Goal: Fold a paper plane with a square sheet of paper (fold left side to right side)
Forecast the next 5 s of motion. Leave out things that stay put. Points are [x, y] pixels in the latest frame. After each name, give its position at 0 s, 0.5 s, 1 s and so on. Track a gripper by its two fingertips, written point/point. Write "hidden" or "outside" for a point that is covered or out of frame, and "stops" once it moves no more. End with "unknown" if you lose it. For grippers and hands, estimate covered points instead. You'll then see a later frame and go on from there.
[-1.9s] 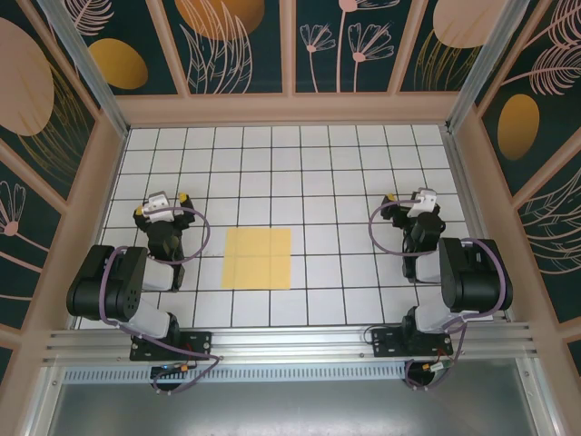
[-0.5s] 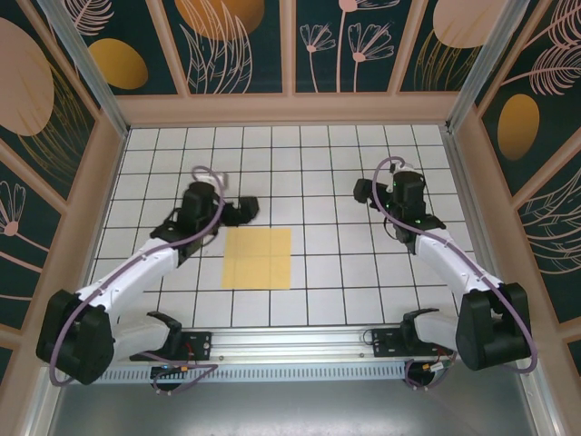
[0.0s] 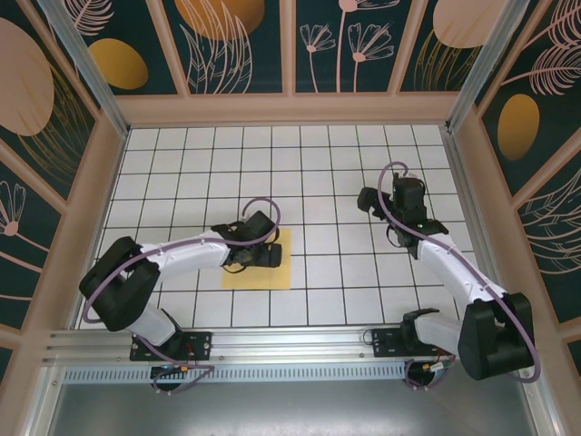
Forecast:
yellow paper sheet: [257, 258] [265, 251] [278, 239] [292, 224] [292, 224] [292, 224] [293, 223] [292, 219] [305, 212] [309, 204] [306, 193]
robot's left gripper: [243, 254]/[273, 256] [248, 254]/[275, 256] [268, 234]/[294, 235] [281, 219]/[307, 219] [267, 230]/[290, 227] [271, 235]/[293, 233] [272, 235]/[294, 232] [273, 234]/[294, 231] [258, 213]/[280, 209] [252, 193]/[272, 193] [272, 179]/[284, 191]
robot's right gripper: [366, 195]/[395, 204] [368, 199]/[397, 208] [367, 200]/[397, 209] [361, 206]/[389, 215] [324, 199]/[349, 204] [306, 204]/[330, 207] [301, 208]/[322, 209] [293, 216]/[306, 216] [304, 213]/[311, 214] [318, 189]/[322, 190] [317, 181]/[317, 178]

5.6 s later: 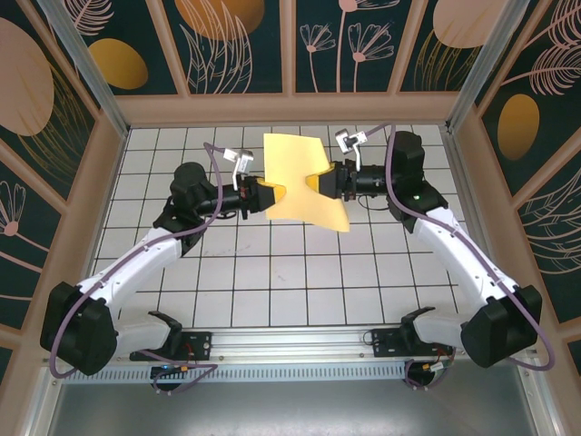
yellow paper sheet: [302, 181] [310, 206] [305, 233] [305, 230] [306, 230] [310, 229] [313, 228] stops
robot's left gripper: [284, 189]/[285, 190] [288, 216]/[288, 216] [287, 237]/[288, 237] [284, 237]/[285, 237] [285, 228]/[295, 225] [299, 228]/[309, 224] [300, 229]/[310, 225] [301, 229]/[310, 225] [298, 228]/[308, 223] [294, 222]/[306, 219] [300, 224]/[309, 222]
robot's right gripper: [307, 181]/[308, 177] [326, 176]/[337, 176] [335, 205]/[346, 209] [319, 222]/[327, 225] [318, 224]/[326, 227] [318, 224]/[326, 227] [322, 215]/[330, 220] [311, 218]/[318, 222] [316, 221]/[316, 221] [325, 224]/[325, 224] [328, 225]/[328, 225]

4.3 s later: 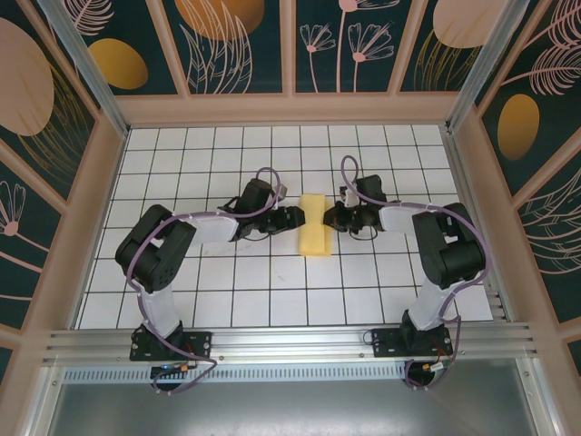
robot's left gripper: [293, 224]/[305, 220] [299, 224]/[310, 221] [301, 225]/[308, 223] [301, 225]/[309, 223] [301, 225]/[310, 223] [301, 225]/[310, 224] [301, 225]/[311, 224] [301, 225]/[311, 224] [293, 218]/[306, 217] [314, 217]/[323, 217] [307, 229]/[317, 229]
robot's right gripper: [322, 221]/[323, 222] [327, 225]/[327, 225] [329, 221]/[335, 224] [344, 216]/[352, 220] [344, 217]/[351, 221] [342, 219]/[349, 223] [331, 226]/[335, 227] [325, 230]/[328, 232] stops

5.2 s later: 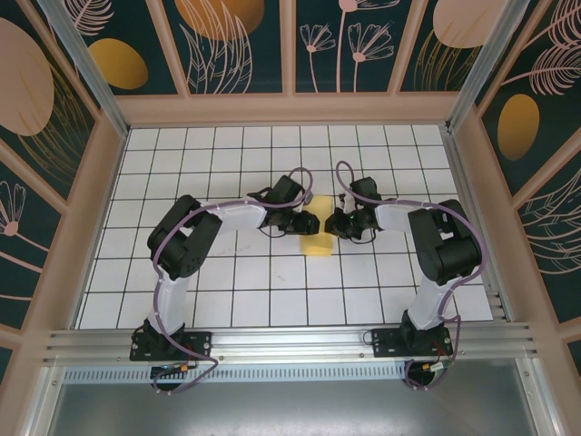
robot's left gripper: [306, 230]/[315, 230] [291, 224]/[300, 223] [307, 221]/[315, 220] [303, 223]/[311, 222] [302, 215]/[311, 215] [309, 224]/[318, 223] [311, 225]/[319, 225] [311, 225]/[319, 225] [311, 228]/[320, 227] [313, 228]/[322, 228] [312, 233]/[321, 234]
robot's right gripper: [326, 231]/[328, 232] [326, 231]/[328, 232] [326, 231]/[328, 232] [326, 231]/[328, 232] [325, 231]/[328, 232] [325, 231]/[327, 232] [329, 219]/[330, 219] [320, 206]/[321, 206] [319, 211]/[320, 212] stops

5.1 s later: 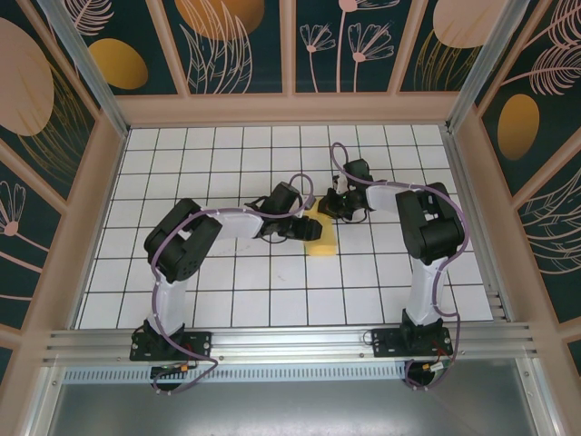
robot's left gripper: [312, 234]/[321, 235] [315, 242]/[323, 245] [316, 252]/[324, 255] [314, 264]/[323, 267] [309, 235]/[318, 236] [312, 239]/[321, 240] [312, 239]/[321, 240] [312, 239]/[321, 239] [314, 234]/[324, 234] [311, 225]/[320, 225] [305, 223]/[315, 221]
robot's right gripper: [318, 212]/[319, 212] [317, 212]/[318, 213] [317, 213]/[318, 213] [317, 213]/[318, 213] [316, 212]/[317, 213] [315, 212]/[317, 213] [328, 205]/[329, 206] [329, 246]/[330, 246] stops

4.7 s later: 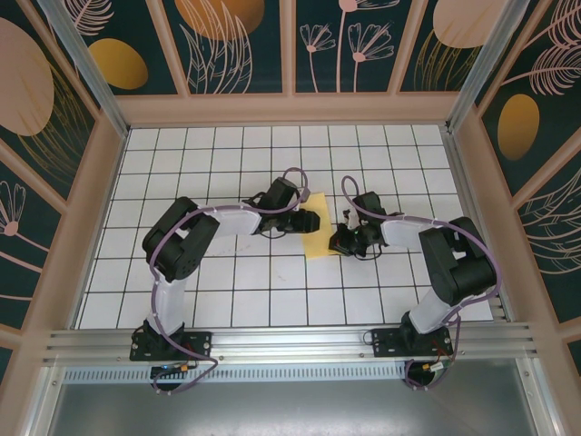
robot's left gripper: [308, 225]/[318, 225] [304, 220]/[314, 218] [300, 207]/[311, 205] [289, 194]/[300, 191] [270, 187]/[282, 184] [271, 224]/[283, 221] [271, 224]/[282, 221] [278, 226]/[288, 224] [293, 244]/[302, 242] stops
robot's right gripper: [330, 249]/[331, 249] [330, 249]/[331, 249] [330, 249]/[331, 249] [329, 248]/[330, 249] [326, 217]/[342, 221] [317, 238]/[341, 242] [304, 246]/[329, 247] [308, 234]/[331, 238] [322, 225]/[341, 233] [321, 224]/[340, 232] [316, 208]/[337, 216]

